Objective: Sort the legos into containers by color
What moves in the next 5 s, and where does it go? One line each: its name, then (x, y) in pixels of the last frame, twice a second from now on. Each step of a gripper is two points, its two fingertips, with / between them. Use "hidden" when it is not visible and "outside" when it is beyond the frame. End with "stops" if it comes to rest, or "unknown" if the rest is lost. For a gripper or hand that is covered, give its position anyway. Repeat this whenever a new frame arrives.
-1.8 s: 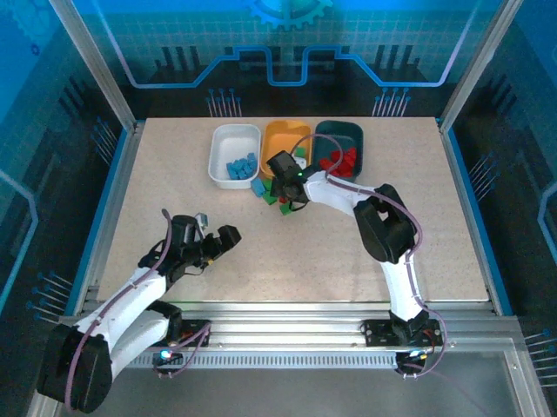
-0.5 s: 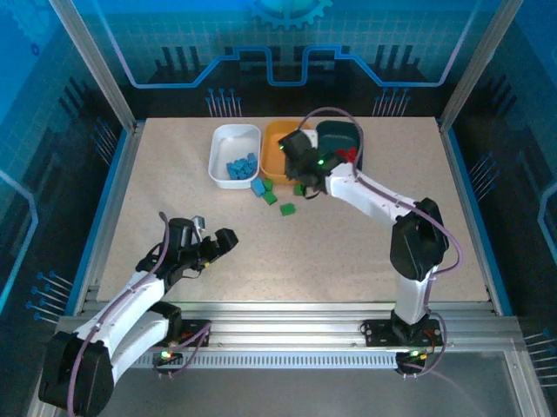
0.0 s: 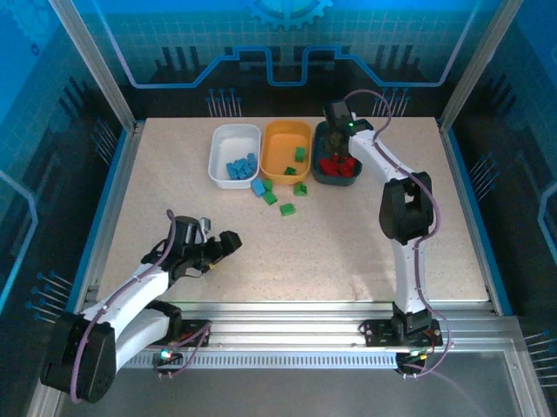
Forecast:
green lego brick: (287, 209) (287, 209) hidden hidden hidden hidden hidden hidden hidden (290, 162) (284, 156)
green lego brick: (300, 189) hidden hidden (300, 189) (300, 189) hidden hidden hidden hidden (298, 163) (294, 158)
robot's left gripper: (221, 256)/(240, 243) (224, 250)/(243, 236) (219, 256)/(238, 241) (217, 264)/(237, 249) (215, 267)/(235, 252) (216, 268)/(235, 253) (216, 267)/(236, 251) (216, 267)/(235, 252) (216, 268)/(236, 252) (217, 268)/(237, 252) (219, 264)/(240, 250)
robot's right gripper: (331, 147)/(347, 149) (299, 187)/(322, 186) (282, 208)/(294, 205) (283, 161)/(292, 160) (281, 160)/(302, 157) (294, 188)/(315, 187) (296, 191)/(310, 192) (296, 189)/(312, 189) (298, 188)/(308, 188) (298, 167)/(309, 167) (274, 192)/(296, 186)

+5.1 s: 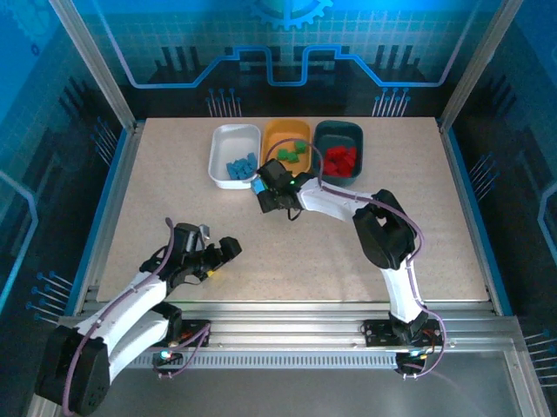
blue lego brick: (258, 187) (258, 187) (258, 187) (258, 188) (258, 189) (256, 189) (251, 188) hidden hidden hidden (233, 166)
robot's left gripper: (219, 264)/(239, 249) (215, 258)/(235, 244) (216, 252)/(237, 239) (217, 248)/(238, 235) (216, 252)/(238, 239) (216, 254)/(238, 241) (216, 254)/(238, 241) (215, 255)/(238, 243) (214, 255)/(237, 243) (208, 253)/(231, 241) (201, 252)/(222, 237)
robot's right gripper: (268, 201)/(289, 194) (267, 199)/(275, 196) (274, 167)/(287, 164) (272, 198)/(291, 194) (261, 189)/(280, 188) (254, 185)/(267, 183) (258, 190)/(269, 189) (245, 197)/(259, 195) (243, 194)/(253, 192) (245, 199)/(254, 196) (234, 158)/(250, 156)

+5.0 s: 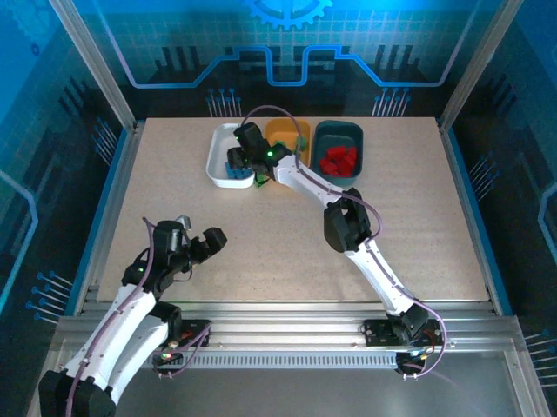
green lego brick: (261, 180) hidden hidden hidden hidden hidden (295, 157) stops
robot's left gripper: (201, 252)/(222, 237) (206, 251)/(226, 237) (207, 254)/(228, 239) (208, 254)/(228, 239) (208, 254)/(228, 239) (209, 249)/(229, 234) (212, 245)/(232, 230) (201, 217)/(222, 204) (190, 221)/(213, 210) (180, 208)/(210, 206) (183, 199)/(212, 199)
robot's right gripper: (233, 158)/(250, 155) (246, 180)/(266, 175) (249, 194)/(269, 189) (250, 179)/(266, 176) (256, 185)/(264, 184) (267, 145)/(275, 144) (278, 143)/(297, 143) (283, 178)/(314, 167) (352, 218)/(387, 210) (373, 225)/(407, 220) (362, 214)/(392, 208)

